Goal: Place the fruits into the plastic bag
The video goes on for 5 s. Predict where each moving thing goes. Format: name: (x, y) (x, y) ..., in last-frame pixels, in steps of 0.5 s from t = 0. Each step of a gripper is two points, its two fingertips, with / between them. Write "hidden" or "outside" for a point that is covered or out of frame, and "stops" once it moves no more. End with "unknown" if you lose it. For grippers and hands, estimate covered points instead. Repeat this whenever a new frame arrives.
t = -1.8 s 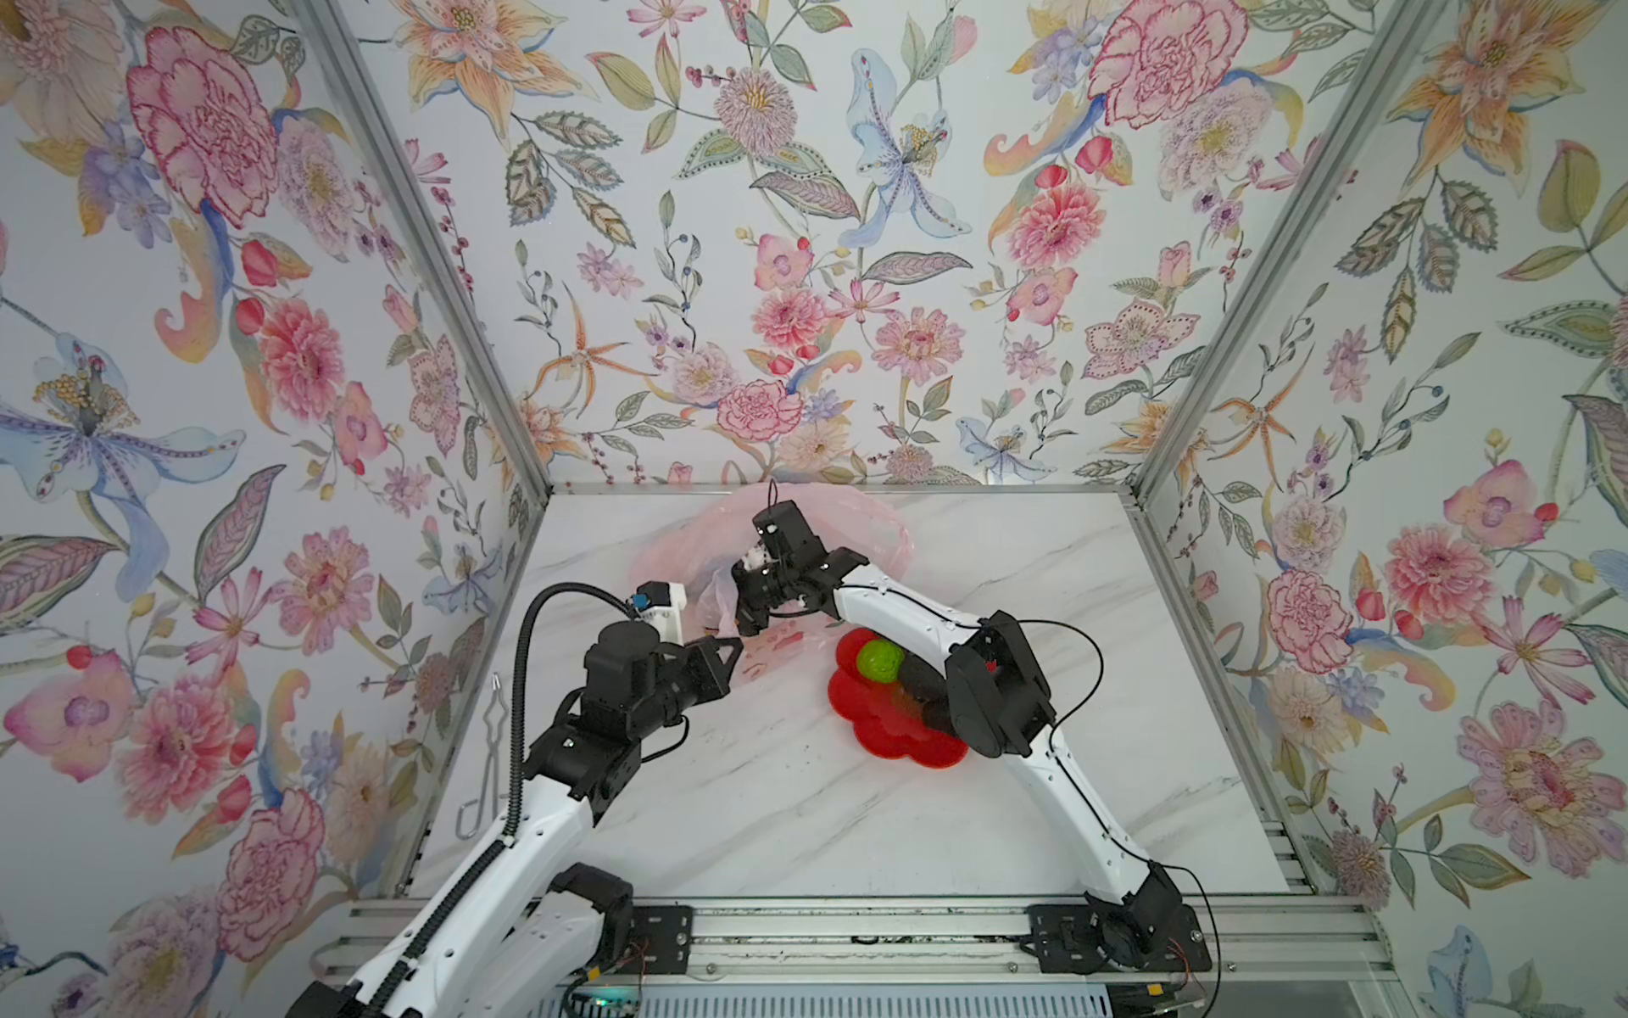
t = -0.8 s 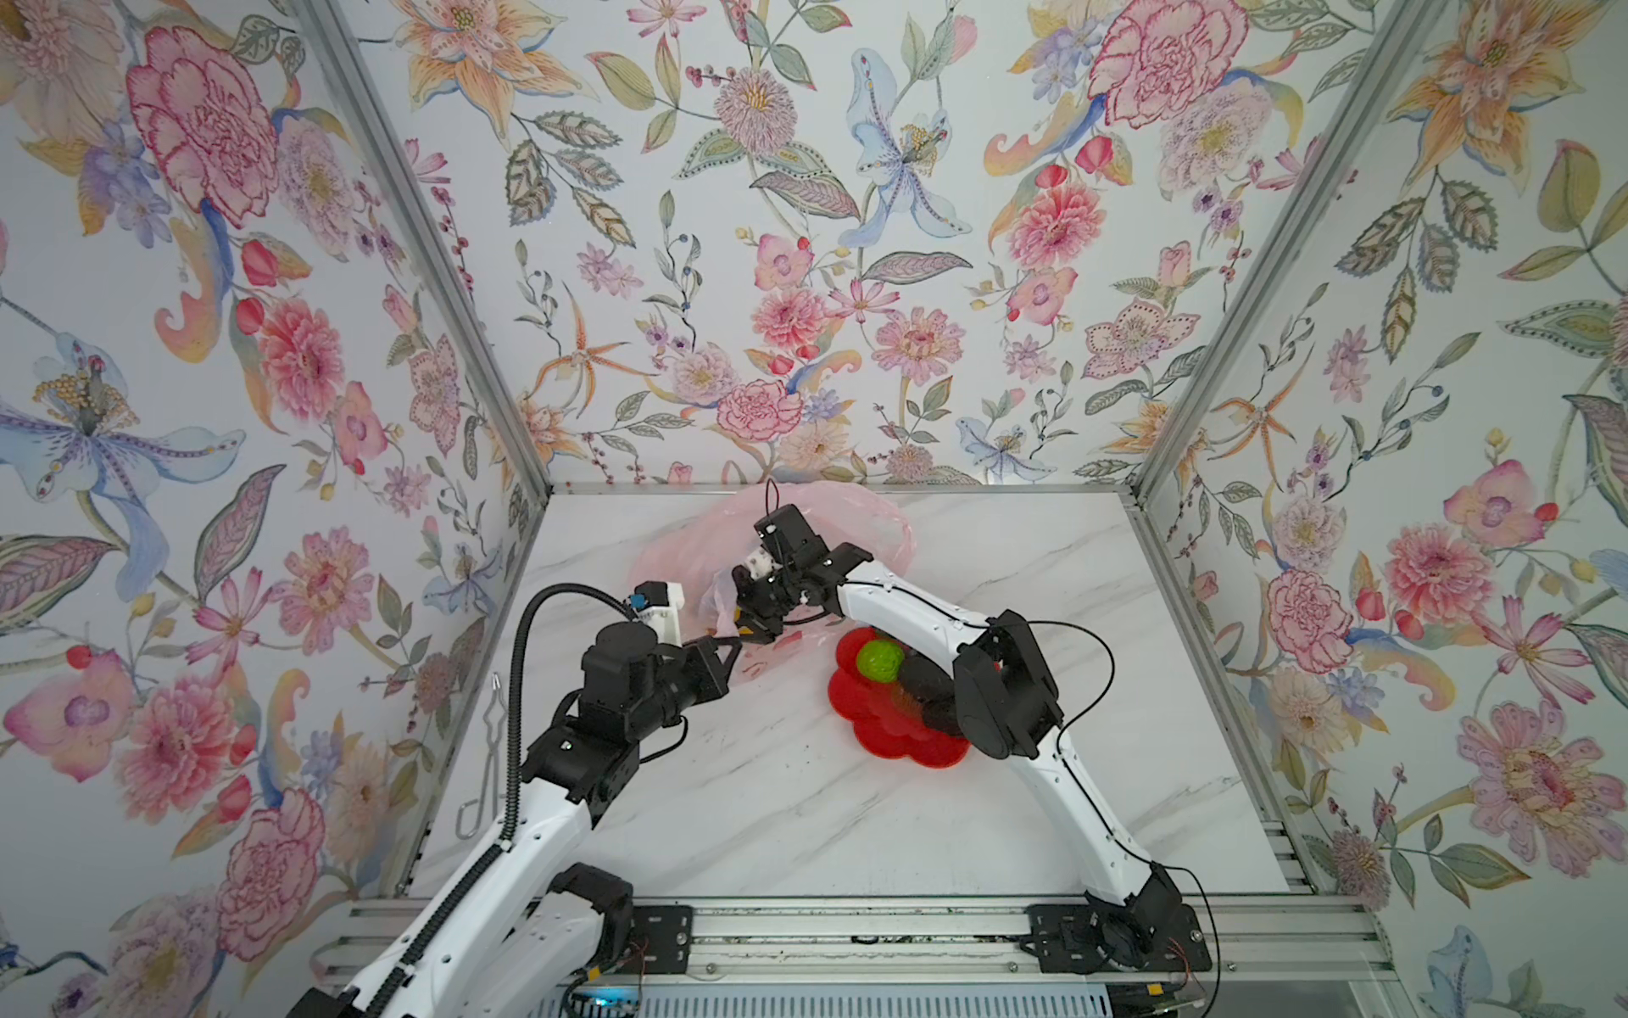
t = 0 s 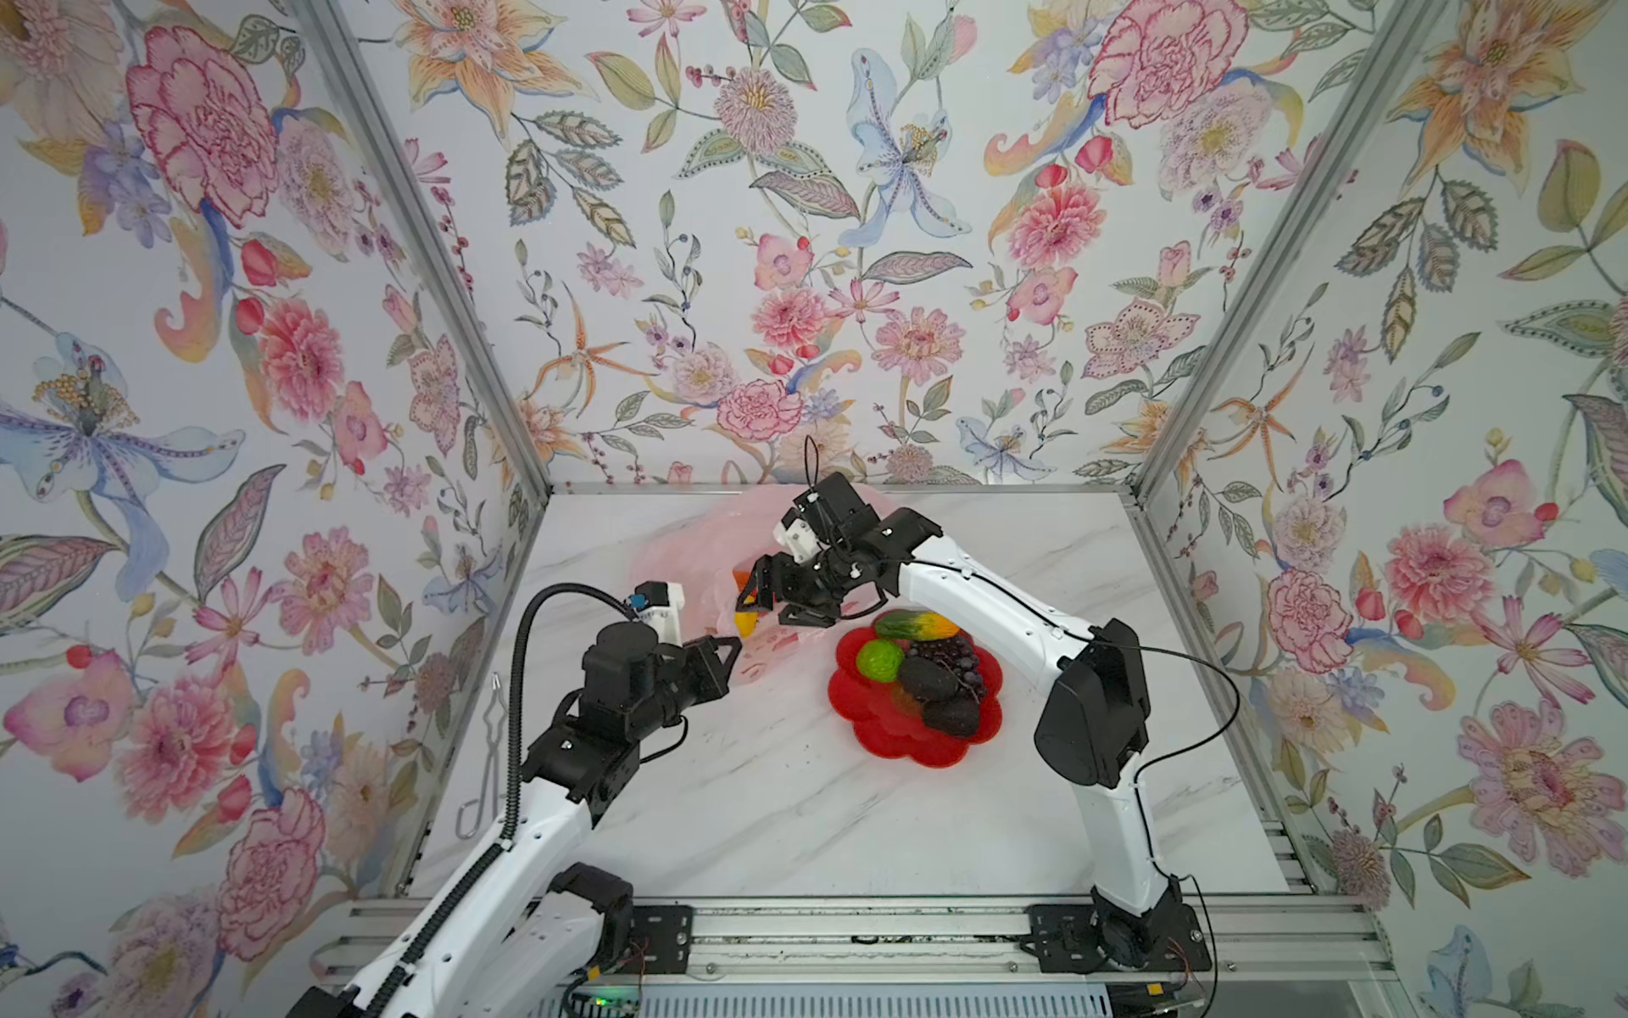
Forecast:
dark avocado: (926, 680) (926, 680) (926, 680) (926, 680) (926, 680) (926, 680) (926, 680) (913, 702) (900, 722) stops
robot's right gripper: (737, 606)/(778, 619) (790, 599)/(836, 608) (880, 612)/(929, 627) (923, 666)/(985, 684) (912, 662)/(976, 672) (900, 606)/(960, 614) (880, 595)/(934, 594) (878, 623)/(932, 620) (877, 642)/(930, 630) (882, 645)/(915, 633) (894, 642)/(912, 636)

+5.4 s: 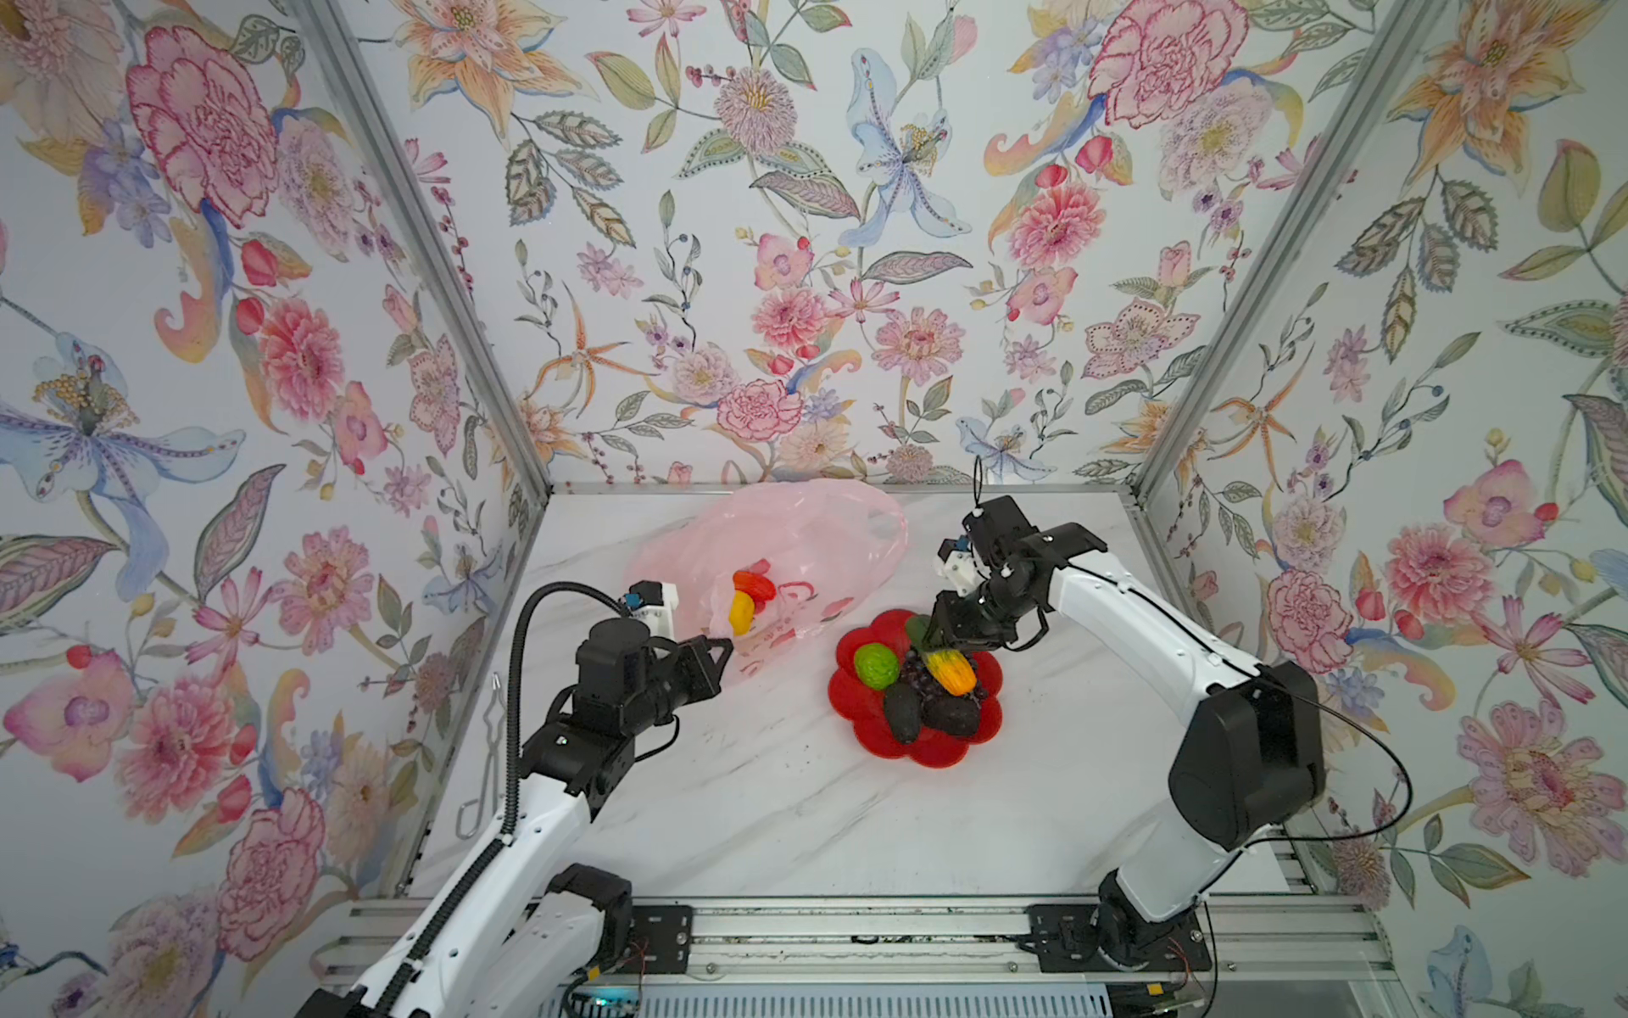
pink plastic bag: (768, 568) (768, 568) (763, 568) (758, 568) (761, 568) (763, 568) (761, 568) (767, 568) (791, 571) (814, 573) (776, 581)
red and yellow fruit: (748, 601) (748, 601) (747, 601) (745, 601) (745, 601) (745, 601) (745, 601) (755, 600) (778, 598) (801, 596) (738, 631)
green and orange papaya: (941, 654) (890, 623) (826, 609) (771, 601) (770, 590) (781, 592) (796, 606) (803, 607) (820, 609) (837, 611) (765, 639)
robot's left gripper: (730, 645)/(731, 644) (733, 645)/(734, 645) (732, 643)/(733, 643) (731, 642)/(732, 642) (732, 646)/(732, 646) (733, 649)/(734, 649) (732, 650)/(733, 650) (732, 653)/(733, 653) (733, 649)/(734, 648) (727, 631)/(728, 631) (680, 600)/(681, 599)
robot's right gripper: (925, 647)/(944, 648) (887, 606)/(899, 619) (788, 573)/(801, 588) (766, 587)/(777, 604) (766, 589)/(777, 609) (769, 551)/(783, 588) (765, 551)/(786, 589) (764, 524)/(794, 555) (853, 584)/(909, 596) (850, 603)/(906, 615) (766, 548)/(804, 567)

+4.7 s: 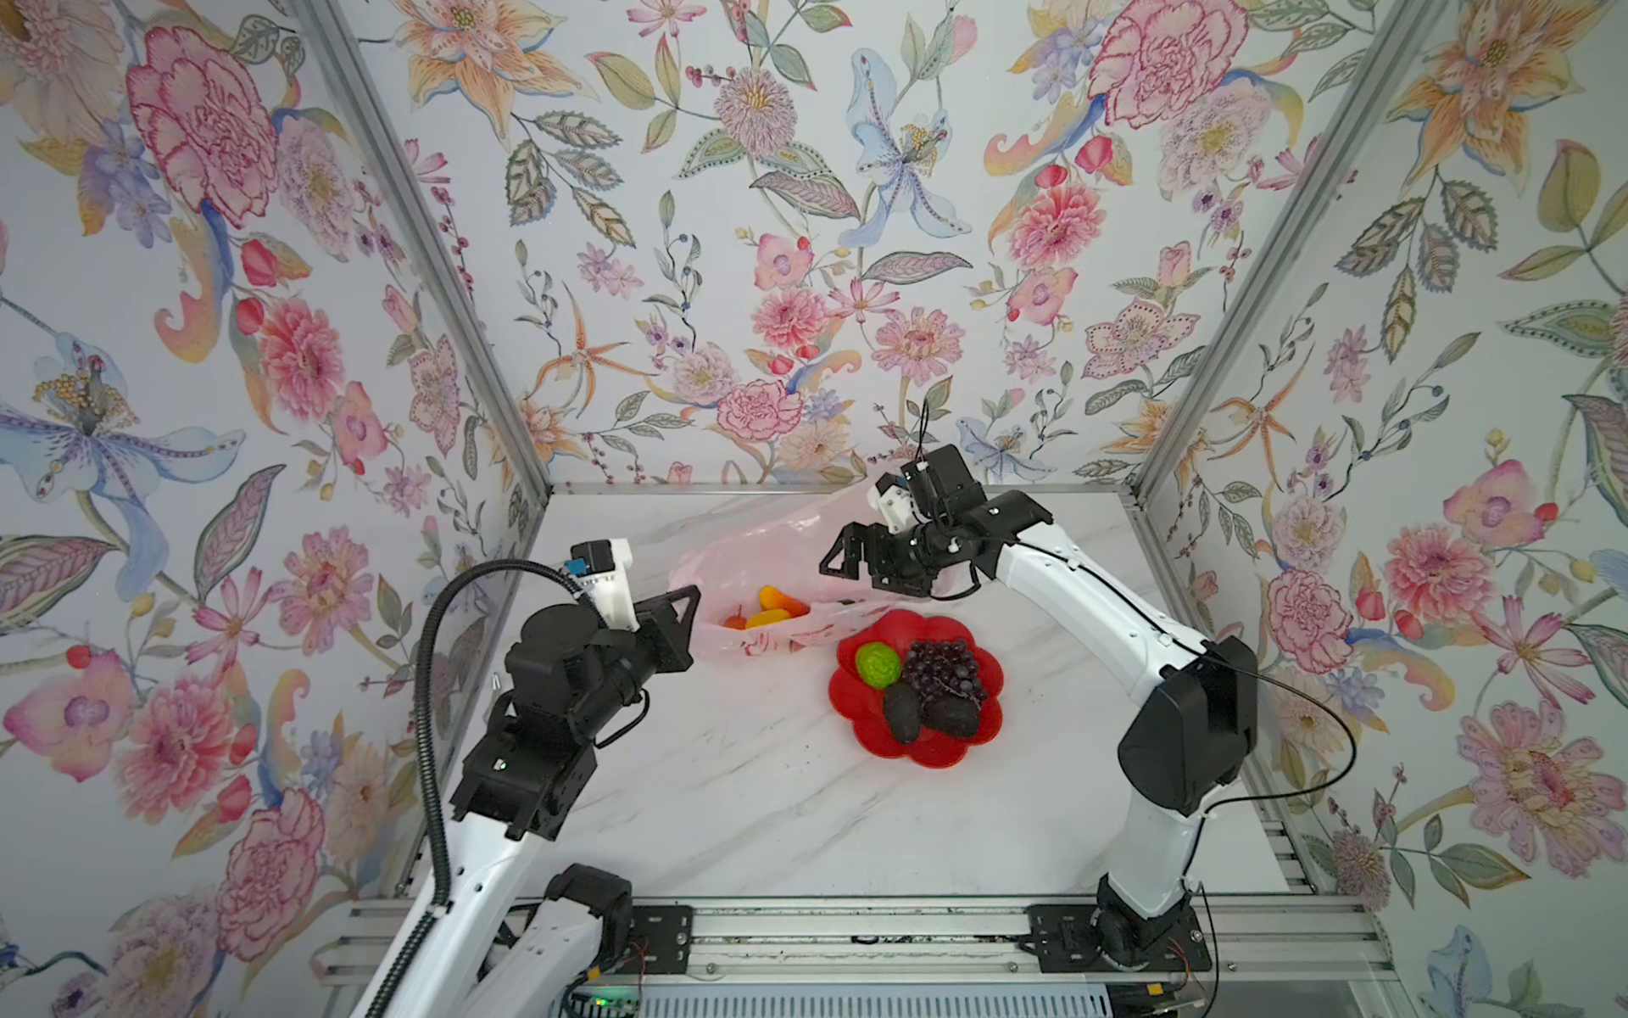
red and yellow fruit: (753, 608) (728, 646) (733, 649) stops
green and orange papaya: (776, 616) (758, 654) (776, 664) stops
round green fruit: (878, 664) (878, 664) (878, 664) (878, 664) (878, 664) (878, 664) (876, 664) (875, 664) (875, 662) (912, 649) (915, 557)
robot's left gripper: (697, 592)/(698, 592) (693, 633)/(694, 633) (700, 631)/(701, 631) (706, 644)/(707, 644) (707, 650)/(708, 650) (704, 657)/(705, 657) (703, 660)/(704, 660) (705, 660)/(705, 660) (705, 659)/(706, 659) (708, 653)/(708, 653) (714, 646)/(715, 646)
robot's right gripper: (822, 569)/(872, 584) (747, 606)/(782, 628) (782, 621)/(814, 638) (901, 670)/(964, 675) (864, 686)/(920, 674) (855, 677)/(903, 666) (859, 676)/(894, 669) (856, 665)/(897, 660) (857, 659)/(890, 657) (888, 640)/(920, 645) (929, 556)/(955, 570)

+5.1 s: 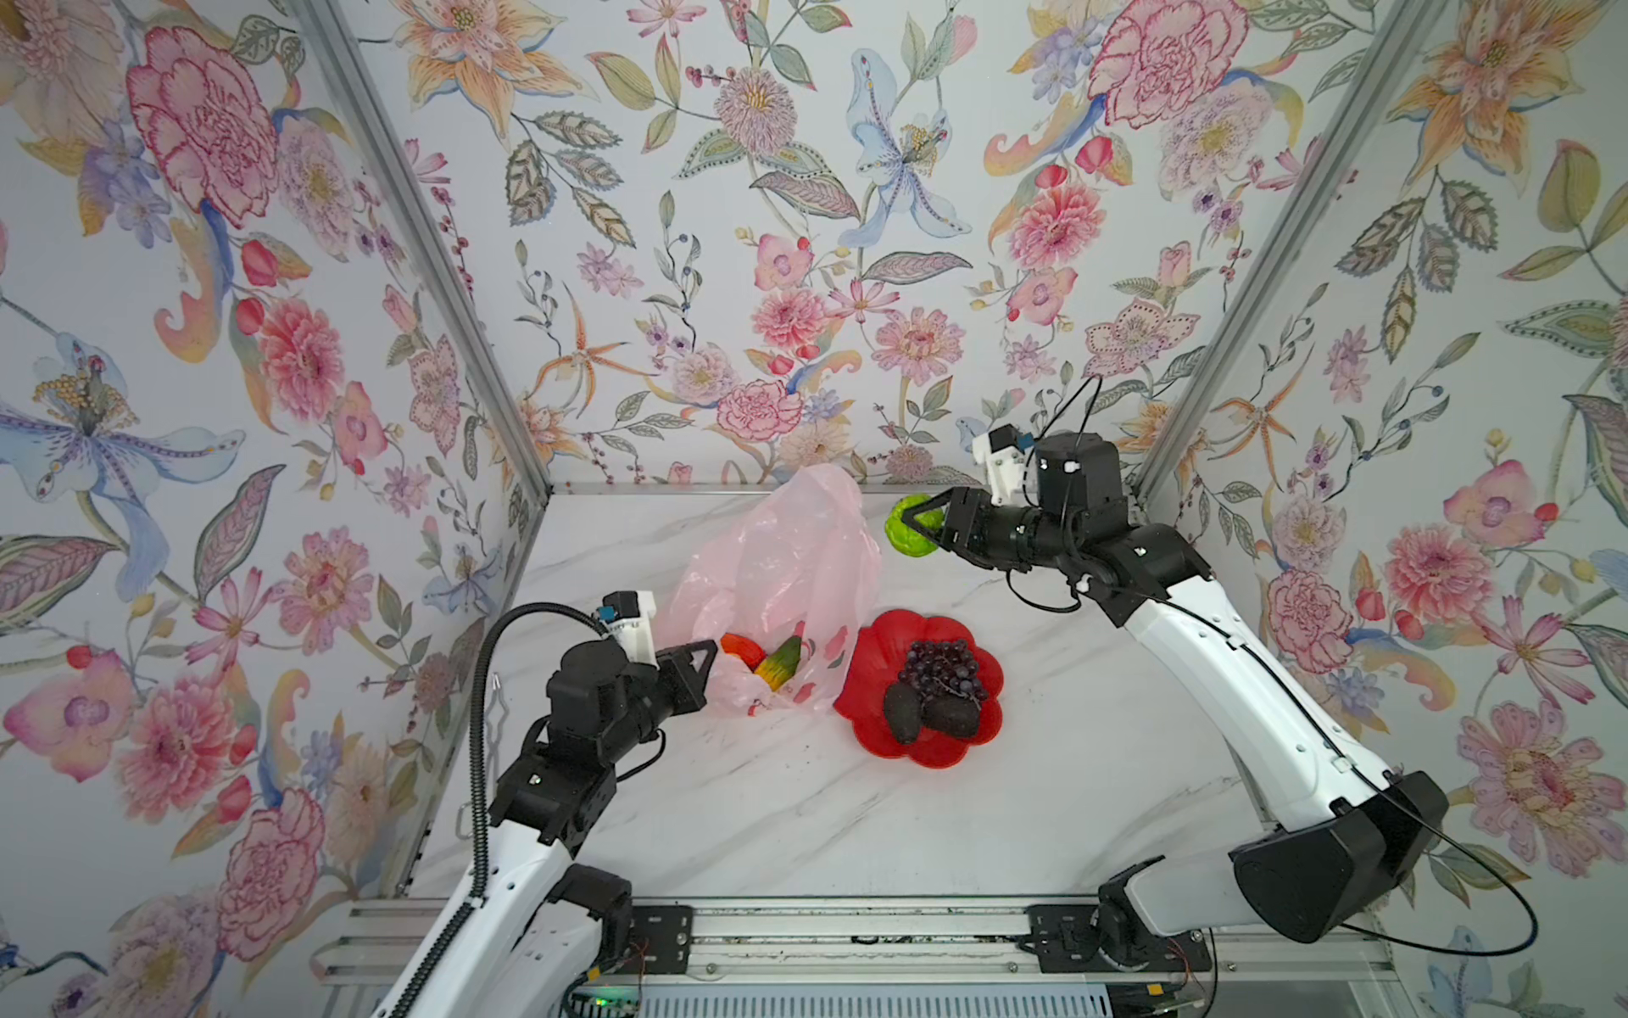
round green fruit: (913, 527) (779, 543) (784, 630) (796, 649) (798, 681) stops
robot's right gripper: (904, 517)/(928, 530) (761, 546)/(791, 539) (766, 629)/(798, 618) (776, 643)/(814, 632) (772, 644)/(818, 631) (757, 590)/(808, 580) (878, 534)/(945, 536) (967, 705)/(1031, 737) (897, 718)/(951, 732) (887, 709)/(928, 714) (880, 708)/(921, 712)

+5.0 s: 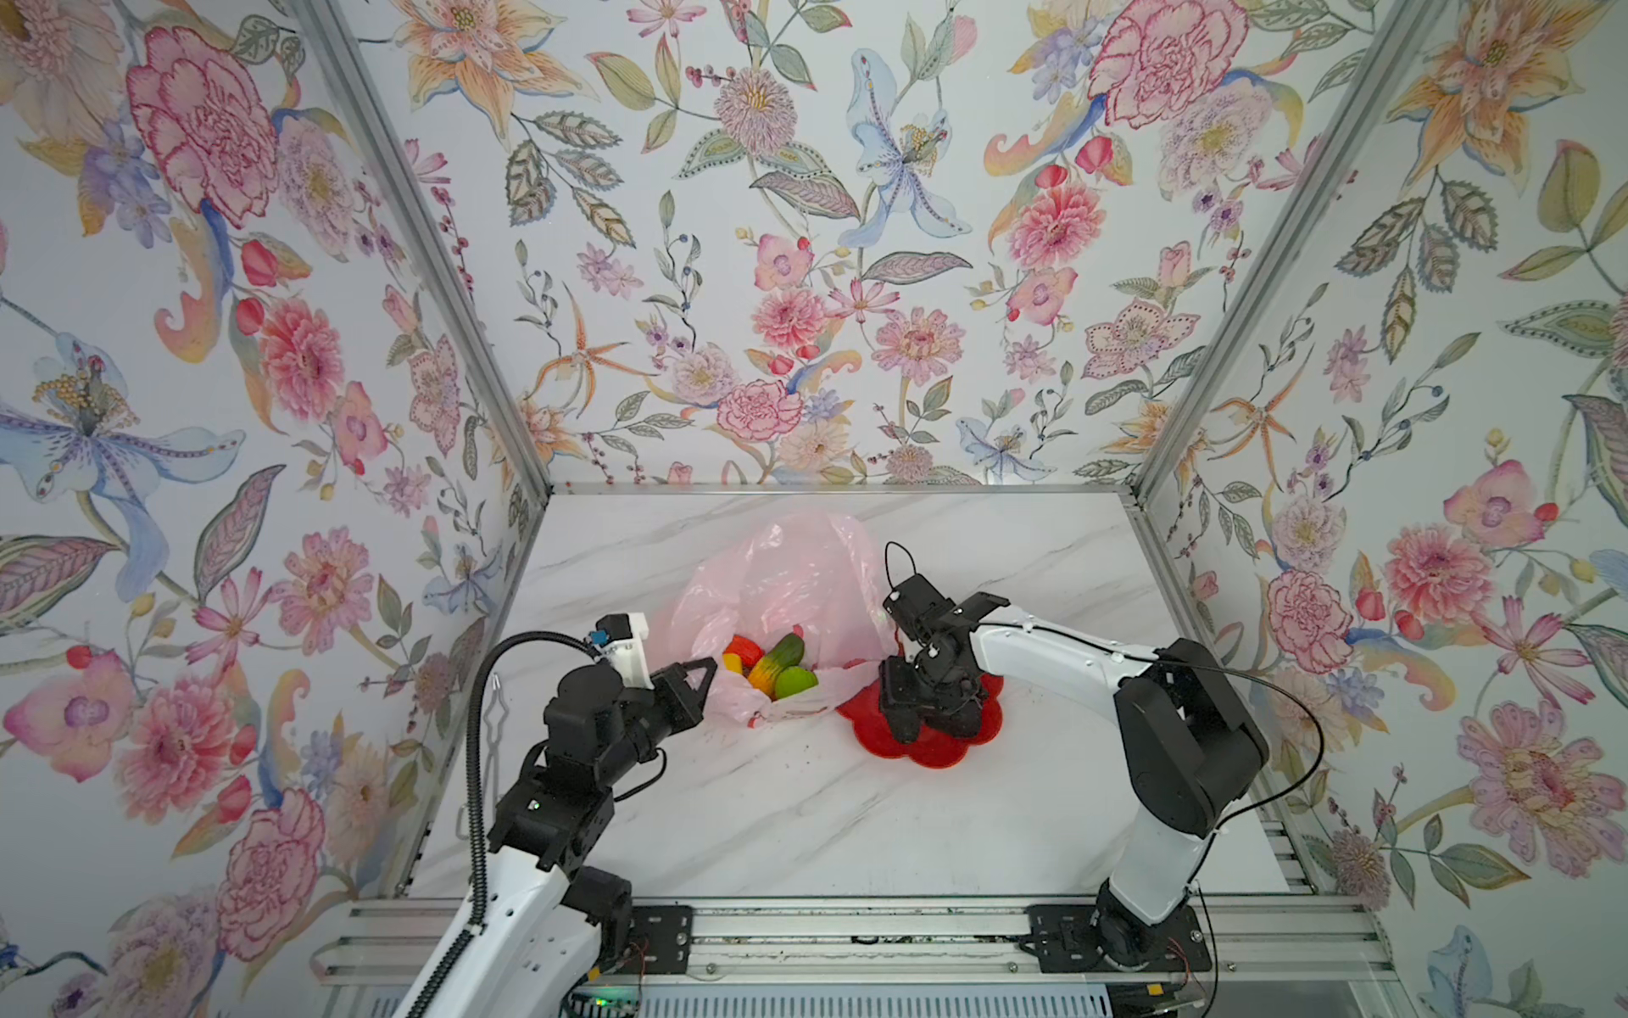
dark avocado: (903, 715) (898, 713) (918, 677) (941, 631) (804, 618) (795, 645) (789, 640) stops
robot's left gripper: (713, 663)/(714, 663) (713, 664)/(714, 664) (716, 660)/(717, 660) (719, 656)/(720, 656) (714, 663)/(715, 663) (714, 664)/(714, 664) (716, 666)/(716, 666) (713, 666)/(714, 666) (707, 682)/(707, 682) (700, 710)/(701, 710) (704, 707)/(704, 707)
robot's right gripper: (881, 708)/(921, 712) (880, 709)/(911, 713) (921, 682)/(950, 692) (932, 588)/(958, 604) (786, 622)/(816, 626) (773, 648)/(806, 652) (764, 634)/(804, 639) (812, 576)/(859, 582) (974, 647)/(1038, 674) (951, 700)/(1018, 714) (926, 720)/(992, 718)

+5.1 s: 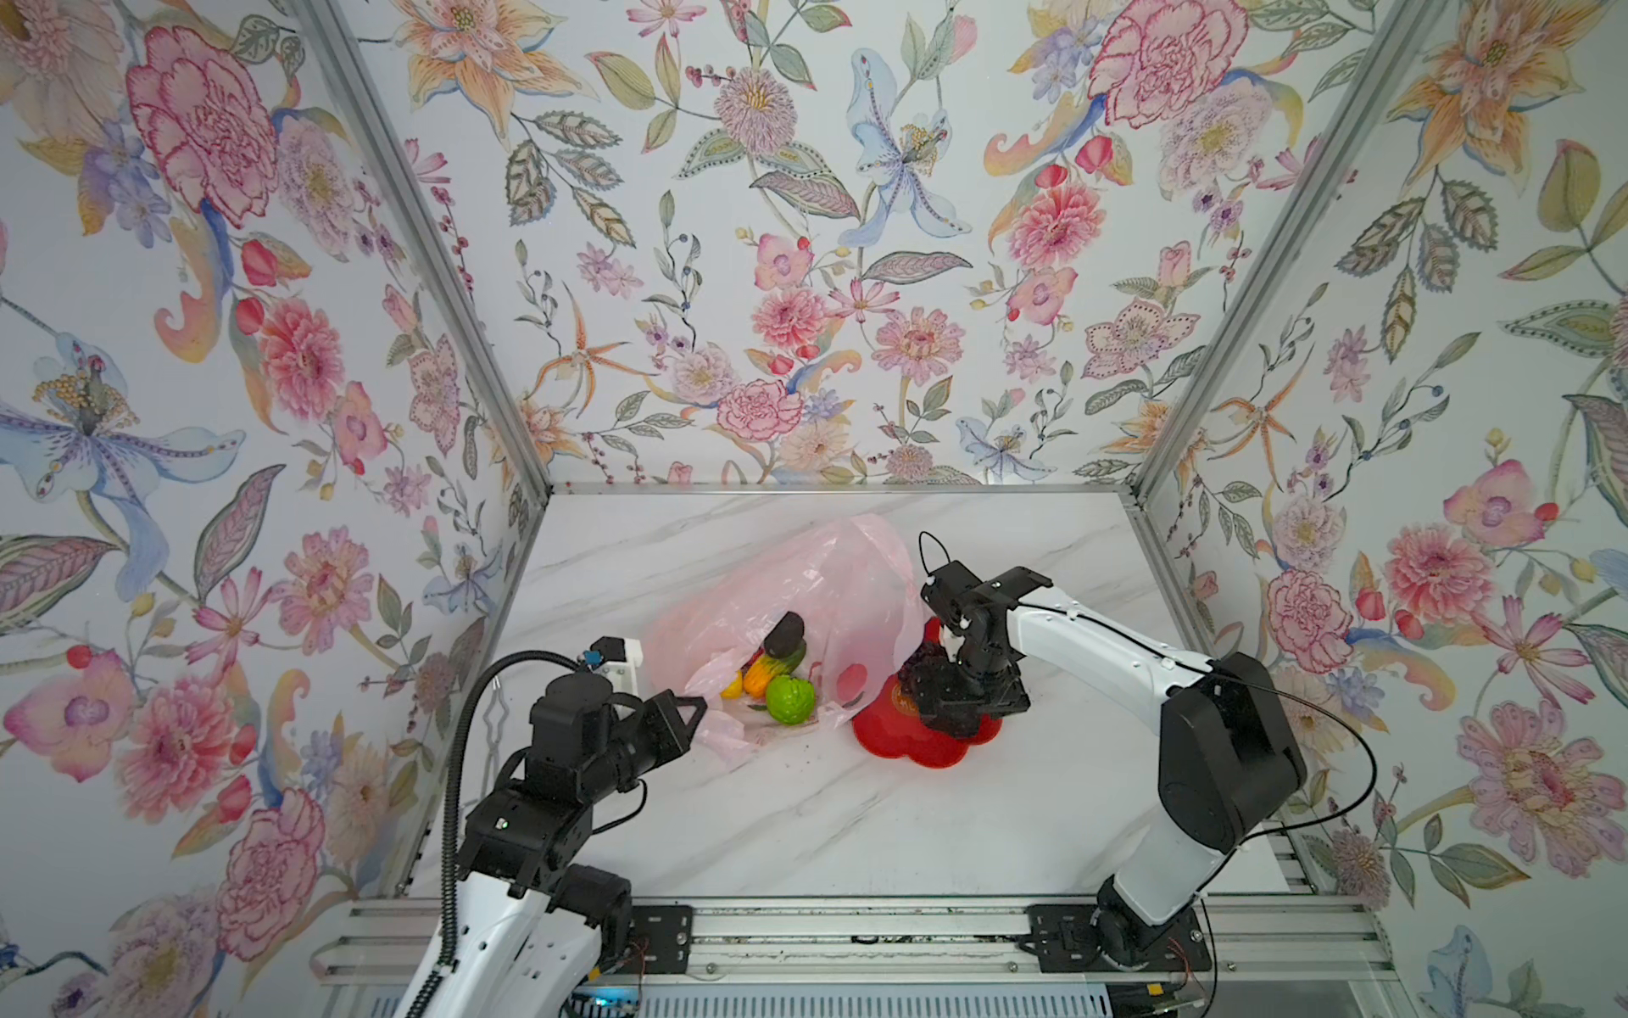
dark avocado: (951, 715) (947, 717) (936, 719) (923, 723) (923, 723) (924, 719) (932, 702) (912, 667) (813, 644) (748, 654) (748, 652)
robot's left gripper: (704, 704)/(705, 703) (709, 697)/(709, 696) (712, 699)/(713, 698) (713, 695)/(713, 695) (712, 693)/(713, 693) (709, 690)/(709, 689) (710, 686)/(711, 685) (713, 681)/(713, 680) (713, 679)/(713, 679) (714, 676)/(714, 676) (721, 668)/(721, 668)
robot's right gripper: (923, 720)/(989, 717) (915, 729)/(974, 724) (906, 739)/(957, 731) (907, 706)/(954, 704) (892, 713)/(954, 713) (895, 725)/(944, 724) (909, 708)/(940, 708) (898, 638)/(926, 644) (786, 635)/(814, 638) (731, 625)/(770, 631) (736, 606)/(778, 611)

